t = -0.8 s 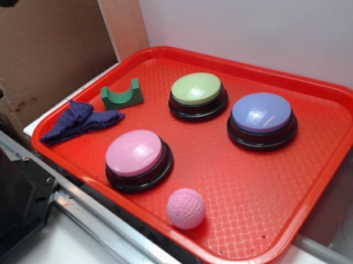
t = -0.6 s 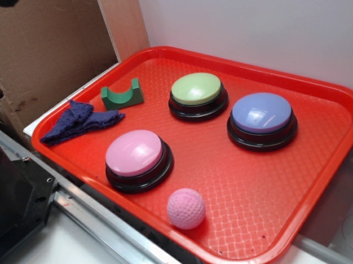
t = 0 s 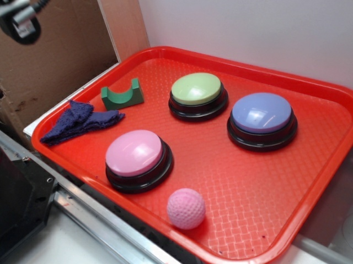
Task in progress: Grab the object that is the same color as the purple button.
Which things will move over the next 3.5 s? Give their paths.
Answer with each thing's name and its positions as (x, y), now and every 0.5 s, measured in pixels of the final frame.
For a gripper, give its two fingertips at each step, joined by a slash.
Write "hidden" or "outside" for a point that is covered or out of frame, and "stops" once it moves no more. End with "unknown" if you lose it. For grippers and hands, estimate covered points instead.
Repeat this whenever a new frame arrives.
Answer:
dark purple cloth: (79, 122) (79, 122) (79, 122) (79, 123) (79, 123) (79, 124) (76, 125) (71, 117)
robot's right gripper: (14, 19)/(37, 35) (53, 66)/(70, 83) (69, 90)/(79, 110) (83, 106)/(86, 130) (85, 113)/(87, 134) (85, 114)/(87, 125) (80, 116)/(83, 124) (75, 102)/(80, 107)

